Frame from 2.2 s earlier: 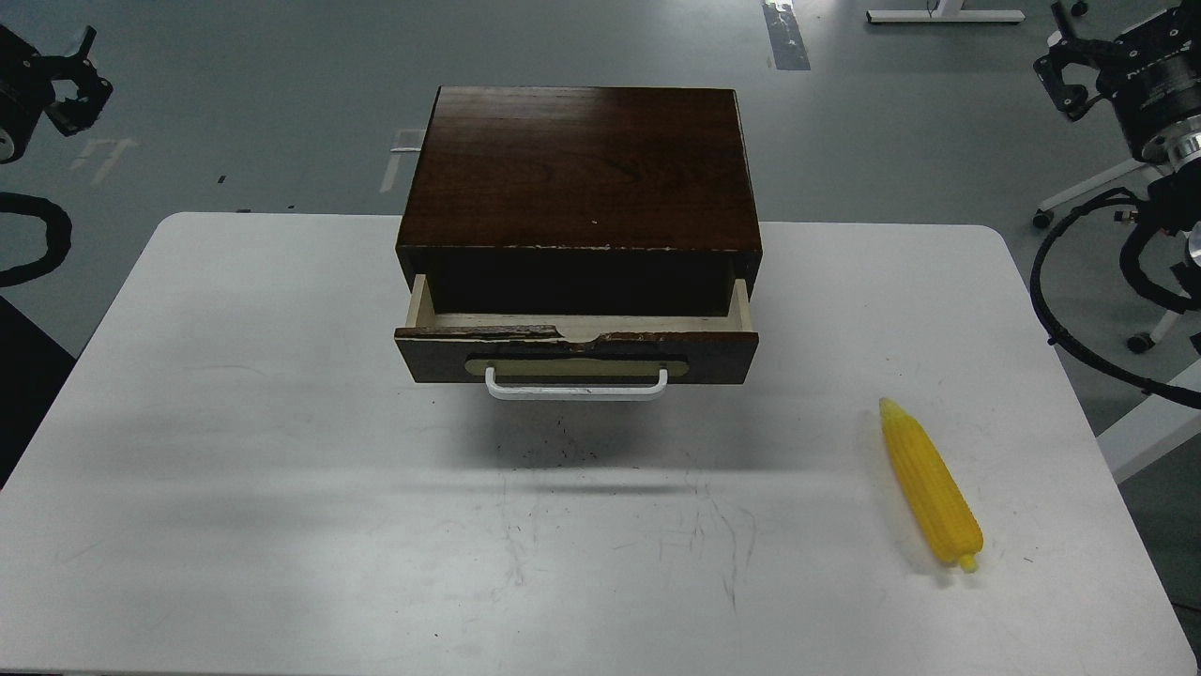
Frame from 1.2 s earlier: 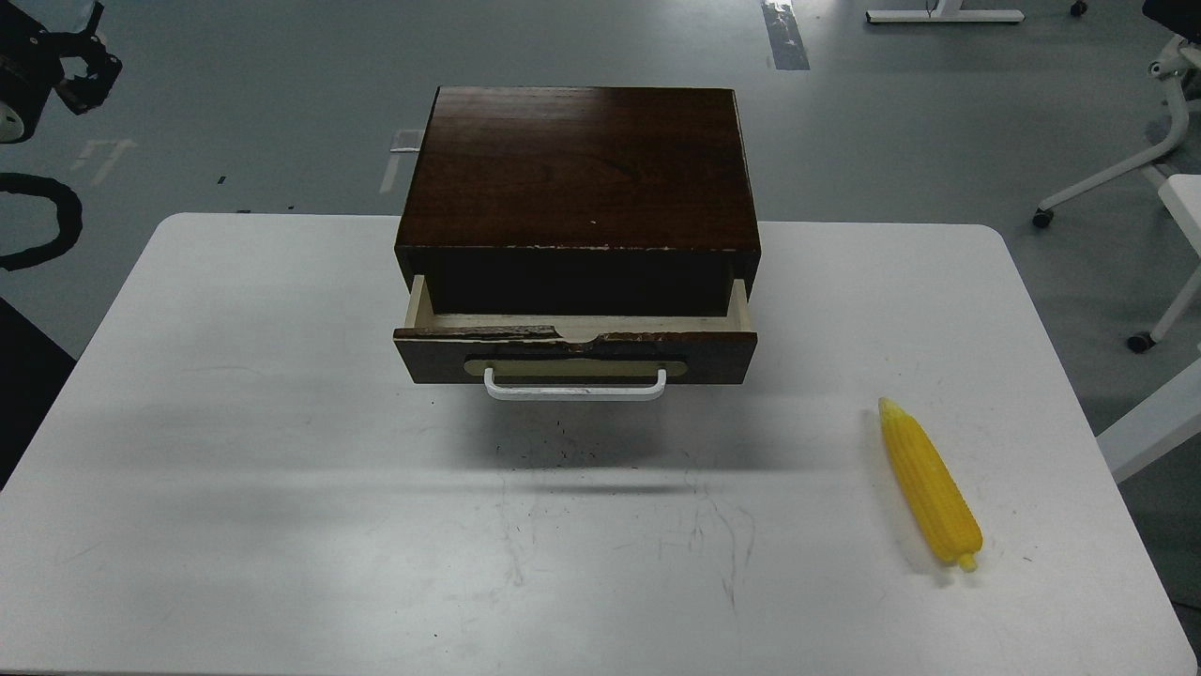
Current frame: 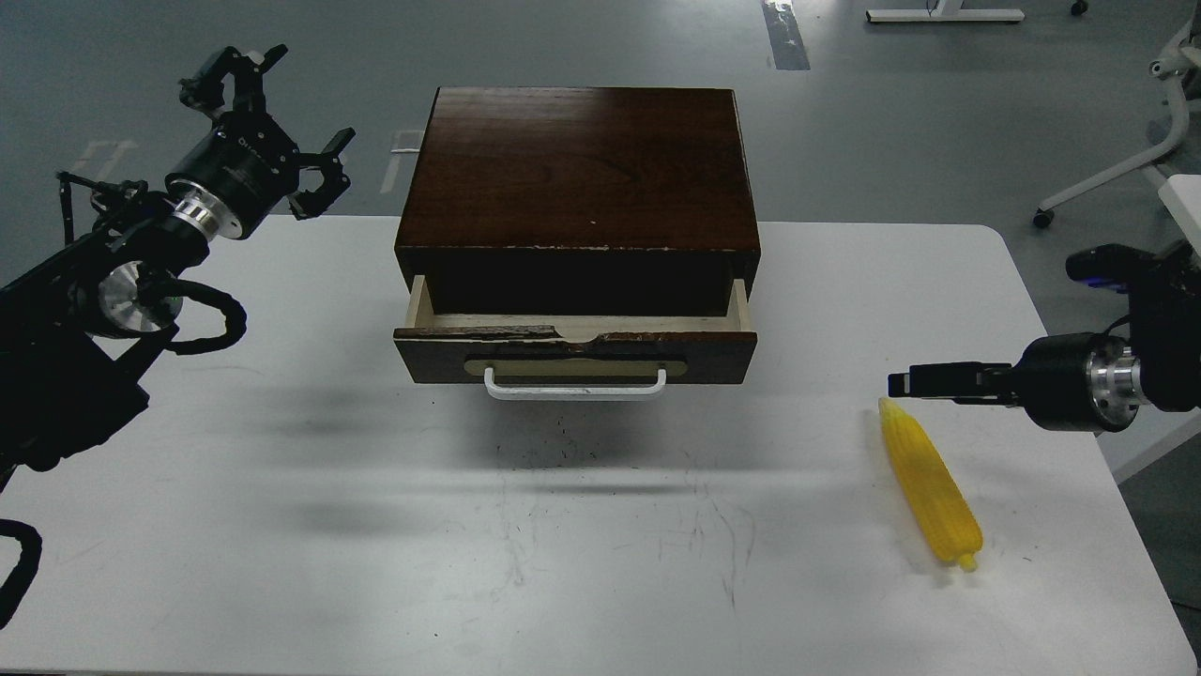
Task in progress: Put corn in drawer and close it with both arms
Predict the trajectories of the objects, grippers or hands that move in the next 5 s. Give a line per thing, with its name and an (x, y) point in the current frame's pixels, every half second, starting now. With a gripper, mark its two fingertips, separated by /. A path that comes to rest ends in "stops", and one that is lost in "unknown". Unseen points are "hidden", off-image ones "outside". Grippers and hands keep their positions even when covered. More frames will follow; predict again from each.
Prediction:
yellow corn cob: (931, 483) (929, 483) (927, 483) (928, 429) (802, 300) (664, 183) (600, 245) (592, 282) (594, 302) (595, 312) (599, 321)
robot's left gripper: (271, 48)/(338, 122) (237, 65)/(305, 136) (199, 67)/(269, 137) (162, 55)/(239, 125) (18, 23)/(117, 94) outside/(95, 90) outside/(70, 88) outside/(57, 84) outside/(70, 90) outside outside
robot's right gripper: (891, 385)/(955, 393) (892, 450)/(956, 458) (887, 465)/(926, 470) (910, 432)/(910, 432) (894, 62)/(894, 62) (645, 136)/(645, 136) (611, 255)/(611, 255) (589, 308)/(600, 253) (585, 311)/(599, 245) (544, 109)/(614, 66) outside

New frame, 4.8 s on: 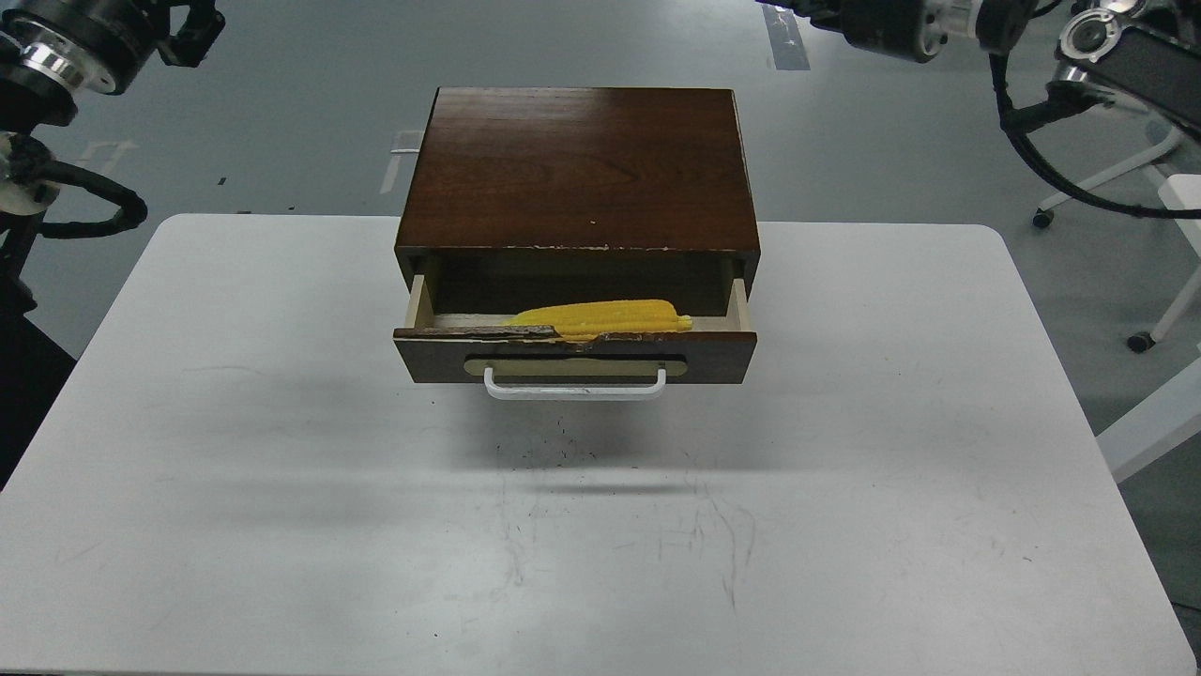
dark wooden drawer with white handle: (576, 334) (576, 334) (576, 334) (576, 334) (576, 334) (575, 332) (573, 318) (576, 291) stops
robot's left gripper: outside outside (675, 152)/(675, 152) (649, 439)/(649, 439) (556, 420)/(556, 420) (535, 400)/(535, 400) (521, 370)/(521, 370) (512, 334)/(512, 334) (508, 325)/(508, 325) (559, 334)/(559, 334) outside
robot's right gripper: outside outside (1164, 24)/(1057, 90) (1128, 113)/(1029, 162) (1135, 118)/(1036, 167) (1141, 121)/(1042, 169) (1136, 125)/(1038, 173) (1143, 126)/(1045, 174) (1148, 131)/(1050, 179) (1150, 127)/(1051, 176) (1159, 96)/(1056, 146)

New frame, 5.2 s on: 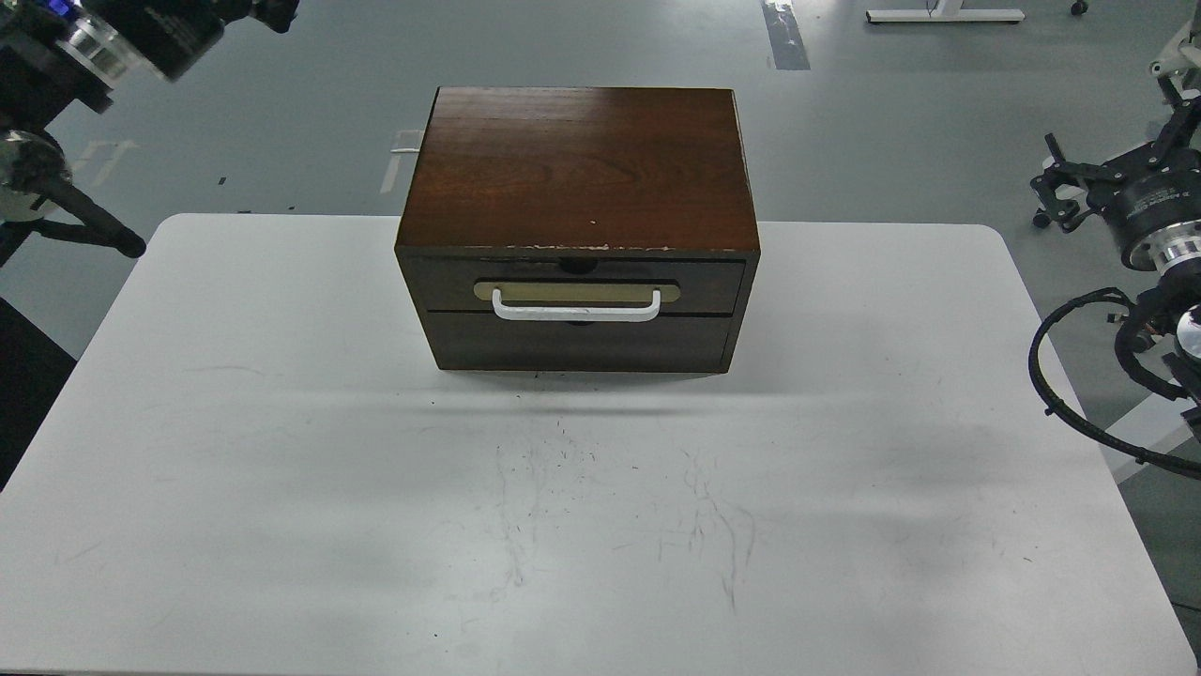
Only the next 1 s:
robot's left gripper: outside (30, 5)/(135, 73) (124, 81)/(211, 139)
robot's right gripper: (1159, 80)/(1055, 131) (1139, 66)/(1033, 111) (1074, 94)/(976, 132)

